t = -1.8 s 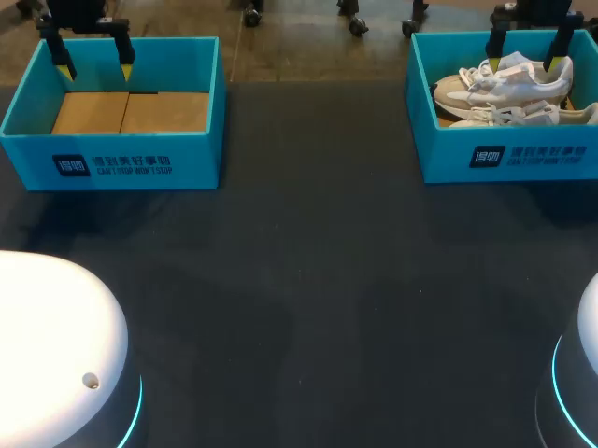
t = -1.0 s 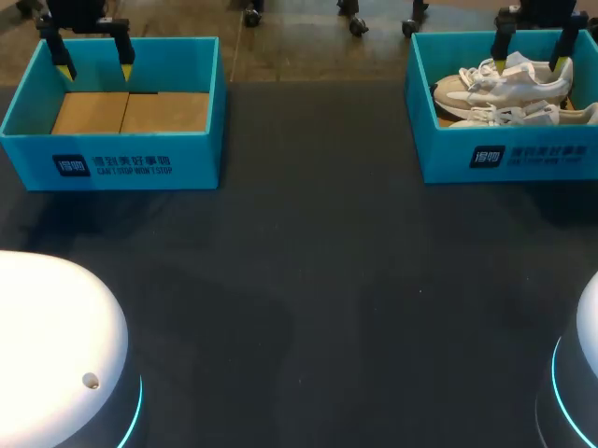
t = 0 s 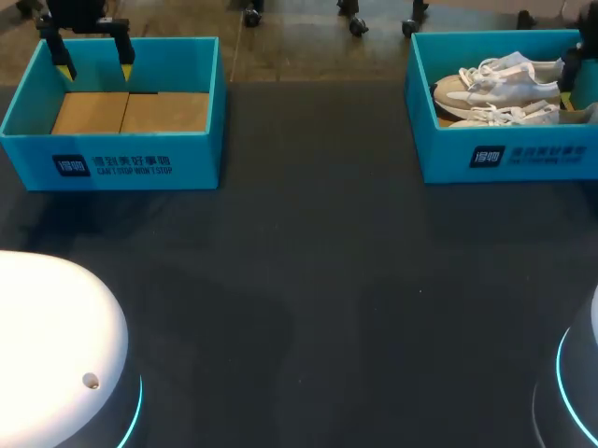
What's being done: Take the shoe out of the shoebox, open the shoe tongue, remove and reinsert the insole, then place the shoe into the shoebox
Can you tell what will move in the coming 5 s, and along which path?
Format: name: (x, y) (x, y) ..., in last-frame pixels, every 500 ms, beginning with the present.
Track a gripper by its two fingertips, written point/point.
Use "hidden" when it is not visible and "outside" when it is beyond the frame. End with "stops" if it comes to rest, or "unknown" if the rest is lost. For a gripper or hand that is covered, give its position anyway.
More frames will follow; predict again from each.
white sneaker: (525, 127) (525, 127) (525, 127) (525, 127) (526, 127) (527, 124) (534, 108) (545, 75) (544, 57) (531, 64) (510, 108)
robot's right gripper: (566, 104)/outside (573, 116)/outside (577, 126)/outside (579, 129)/outside (573, 136)/outside (592, 141)/outside outside outside outside outside (593, 150)/outside

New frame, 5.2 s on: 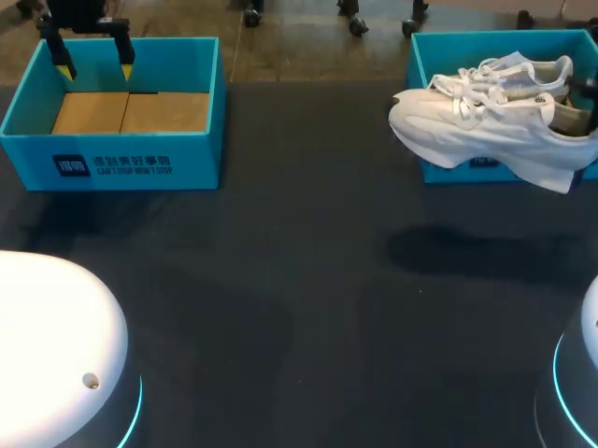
white sneaker: (500, 133) (472, 162) (426, 197) (374, 260) (335, 281) (306, 299) (289, 316) (282, 329) stops
robot's right gripper: (594, 155)/outside (554, 192)/(562, 194) (499, 229)/(507, 232) (471, 267)/(478, 269) (422, 294)/(429, 296) (396, 296)/(402, 297) (387, 300)/(393, 300) (376, 309)/(383, 309) (372, 310)/(378, 309) (361, 314)/(385, 311) (341, 291)/(396, 284)

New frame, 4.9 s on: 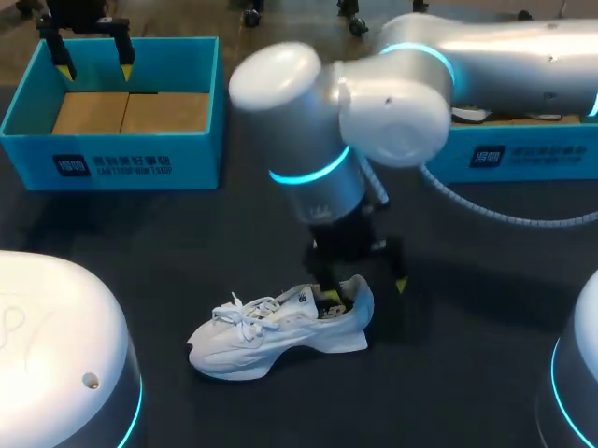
robot's right gripper: (346, 302)/(398, 293) (346, 289)/(404, 284) (350, 294)/(400, 279) (367, 295)/(400, 268) (392, 299)/(400, 269) (401, 316)/(411, 281) (407, 327)/(411, 288) (415, 323)/(414, 281) (420, 325)/(418, 282) (395, 326)/(389, 284) (373, 333)/(361, 290)

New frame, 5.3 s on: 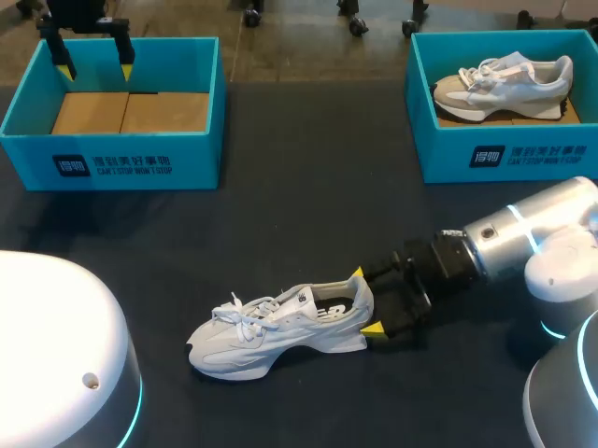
white sneaker: (280, 329) (280, 329) (280, 329) (282, 327) (290, 322) (297, 317) stops
robot's left gripper: (77, 78)/(125, 77) (77, 78)/(125, 77) (77, 78)/(125, 77) (77, 78)/(125, 77) (77, 78)/(125, 77) (77, 78)/(125, 77) (100, 84)/(150, 81) (118, 115)/(171, 113) (178, 199)/(234, 202) (199, 238)/(257, 242) (238, 261)/(294, 267)
robot's right gripper: (362, 333)/(349, 291) (356, 335)/(341, 294) (345, 338)/(330, 297) (342, 336)/(331, 301) (354, 335)/(350, 299) stops

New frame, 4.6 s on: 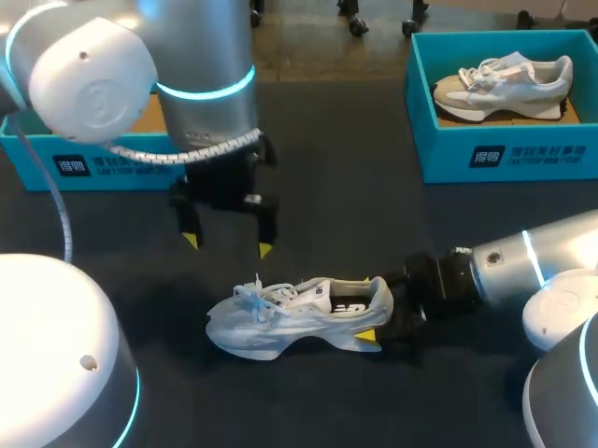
robot's left gripper: (202, 242)/(259, 249) (250, 261)/(306, 267) (285, 273)/(339, 282) (284, 284)/(334, 299) (282, 290)/(323, 302) (287, 296)/(292, 297) (253, 278)/(256, 279) (215, 290)/(218, 290) (199, 294)/(214, 294) (181, 261)/(223, 262) (224, 224)/(249, 233)

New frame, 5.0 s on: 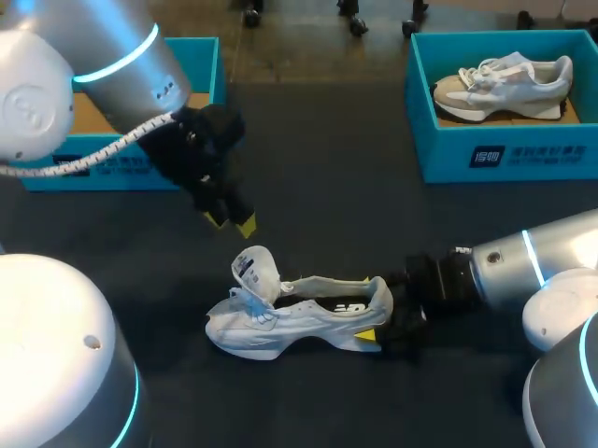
robot's left gripper: (224, 224)/(249, 233) (266, 218)/(267, 219) (283, 234)/(283, 235) (302, 236)/(301, 237) (325, 254)/(325, 255) (330, 285)/(329, 286) (343, 298)/(343, 299) (339, 304)/(338, 305) (325, 317)/(325, 318) (328, 316)/(328, 316) (312, 322)/(312, 323)

